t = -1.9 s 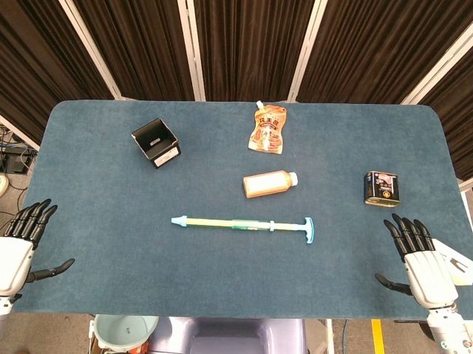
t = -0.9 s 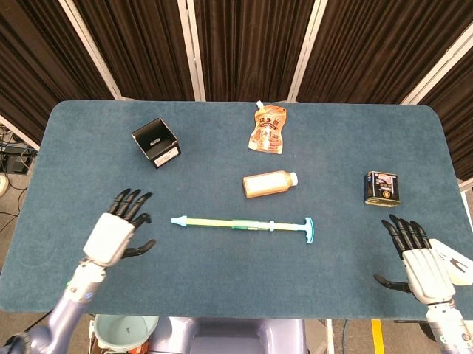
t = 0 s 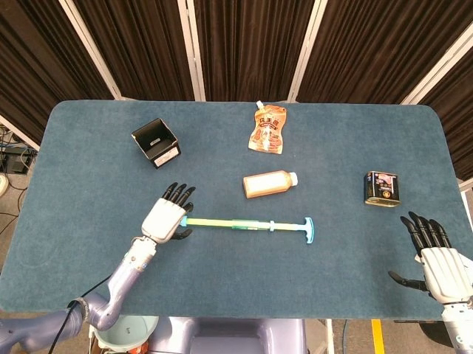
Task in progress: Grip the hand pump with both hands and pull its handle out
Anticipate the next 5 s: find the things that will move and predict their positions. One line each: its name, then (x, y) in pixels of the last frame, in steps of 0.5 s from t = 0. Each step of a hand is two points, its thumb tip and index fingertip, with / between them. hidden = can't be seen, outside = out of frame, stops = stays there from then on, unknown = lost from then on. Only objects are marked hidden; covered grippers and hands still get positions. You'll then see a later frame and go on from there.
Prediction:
blue and yellow hand pump: (243, 226) (243, 226) (243, 226) (243, 219) (247, 230) (250, 248) (249, 259) (245, 261) (244, 263) (246, 265) (241, 262)
left robot hand: (191, 230)/(191, 210) (197, 232)/(198, 214) (197, 230)/(197, 214) (199, 231)/(198, 216) (205, 244)/(203, 229) (207, 259)/(206, 245) (205, 268)/(203, 254) (200, 270)/(198, 257) (200, 272)/(198, 259) (202, 274)/(200, 260) (196, 272)/(194, 259)
right robot hand: (389, 271)/(401, 216) (387, 270)/(399, 215) (388, 270)/(400, 215) (383, 271)/(393, 216) (361, 277)/(365, 225) (344, 284)/(344, 242) (333, 287)/(330, 258) (327, 285)/(322, 264) (320, 282)/(314, 263) (312, 283)/(306, 262) (307, 282)/(302, 261)

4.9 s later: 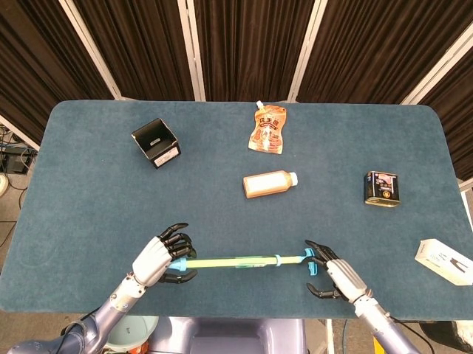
blue and yellow hand pump: (241, 262) (240, 263) (242, 265) (244, 266) (243, 266) (241, 263) (240, 257) (240, 252) (240, 249) (241, 246) (243, 243)
left robot hand: (197, 271)/(194, 258) (195, 273)/(193, 260) (197, 272)/(194, 260) (198, 270)/(195, 259) (195, 268)/(193, 257) (189, 264)/(186, 252) (179, 261)/(177, 248) (171, 261)/(169, 248) (165, 266)/(163, 251) (160, 271)/(158, 255) (157, 274)/(155, 258)
right robot hand: (307, 283)/(304, 261) (304, 278)/(297, 263) (300, 278)/(293, 262) (297, 277)/(290, 262) (296, 276)/(293, 265) (299, 273)/(296, 264) (306, 264)/(304, 255) (315, 253)/(312, 245) (324, 242)/(322, 233) (334, 230)/(333, 221) (343, 219)/(342, 211)

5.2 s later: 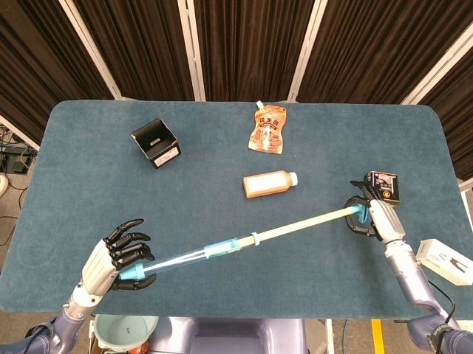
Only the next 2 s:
left robot hand: (156, 275)/(154, 260) (153, 275)/(151, 260) (162, 268)/(168, 243) (148, 267)/(152, 237) (116, 257)/(112, 216)
right robot hand: (346, 216)/(345, 208) (353, 208)/(353, 199) (353, 214)/(350, 206) (331, 255)/(334, 208) (346, 259)/(348, 209)

